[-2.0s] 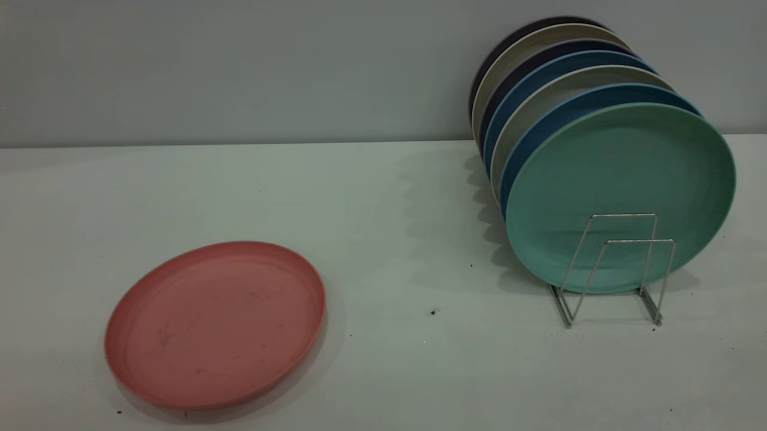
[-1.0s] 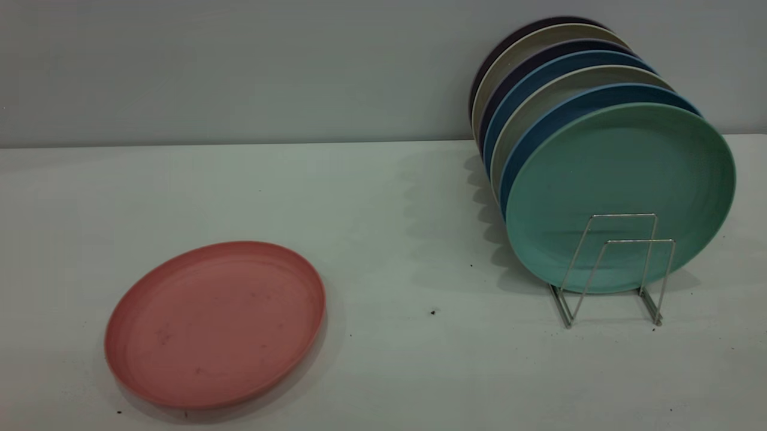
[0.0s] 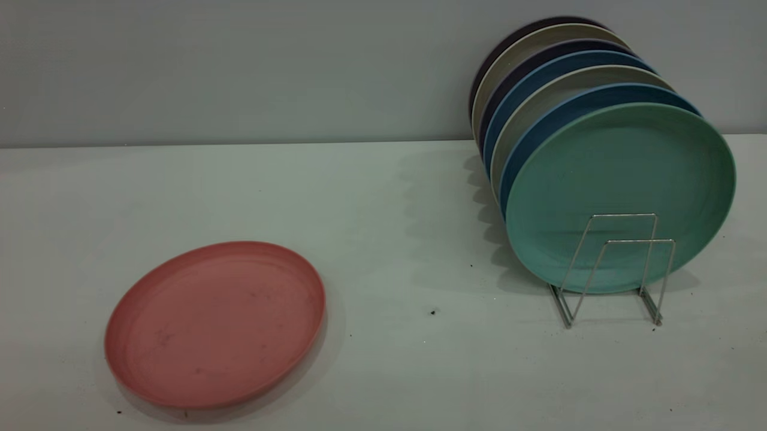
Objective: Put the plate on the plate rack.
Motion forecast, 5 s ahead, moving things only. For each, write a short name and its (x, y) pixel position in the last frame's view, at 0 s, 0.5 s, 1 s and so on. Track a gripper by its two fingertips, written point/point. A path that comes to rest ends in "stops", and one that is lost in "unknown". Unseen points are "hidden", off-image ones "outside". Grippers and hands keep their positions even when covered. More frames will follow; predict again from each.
pink plate: (216, 324) (216, 324) (216, 324) (216, 324) (216, 324) (217, 324) (227, 322) (250, 293) (282, 274) (322, 263) (357, 248)
robot's left gripper: outside outside outside (52, 266)/(93, 248) (88, 318)/(125, 301) (105, 337)/(141, 319) (126, 341)/(148, 327) (154, 302)/(156, 301) (193, 279)/(194, 279) (217, 234)/(218, 234) (258, 238)/(259, 238)
robot's right gripper: outside outside outside outside outside outside outside outside (697, 169)/(728, 178) (586, 173)/(609, 192) (524, 197)/(546, 213)

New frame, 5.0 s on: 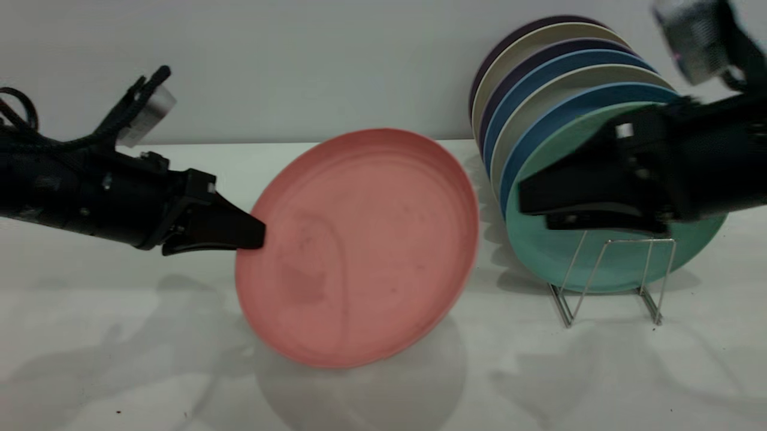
pink plate: (357, 248) (366, 245) (372, 239) (372, 238) (441, 250) (481, 247) (635, 261) (685, 163) (678, 112) (668, 130) (672, 127)
robot's left gripper: (258, 238)/(259, 238) (268, 238)/(268, 238) (272, 233)/(273, 233) (272, 233)/(273, 233) (328, 239)/(329, 239) (347, 227)/(349, 226) (188, 216)/(203, 200) (168, 230)/(184, 215) (166, 231)/(183, 216) stops
robot's right gripper: (524, 197)/(546, 213) (500, 217)/(525, 230) (502, 219)/(526, 231) (497, 214)/(521, 228) (496, 213)/(520, 228) (526, 229)/(534, 233) (672, 228)/(675, 221) (713, 119)/(713, 107) (705, 64)/(704, 51) (687, 100)/(684, 88) (696, 81)/(694, 69)

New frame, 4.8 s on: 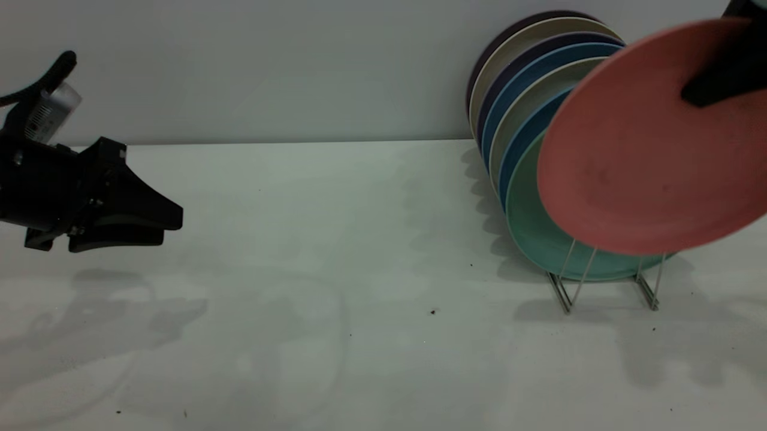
pink plate: (675, 136) (667, 108) (658, 116) (649, 125) (640, 175) (634, 211) stops
robot's left gripper: (163, 233)/(180, 218) (162, 233)/(179, 219) (162, 233)/(179, 219) (162, 233)/(179, 219) (162, 233)/(179, 219) (162, 234)/(179, 219) (68, 205)/(94, 197) outside outside outside outside
robot's right gripper: (692, 96)/(690, 84) (691, 63)/(689, 51) (679, 63)/(677, 51) (661, 88)/(658, 77) (652, 113)/(648, 98) (646, 133)/(639, 113) (682, 95)/(702, 100) outside outside outside outside

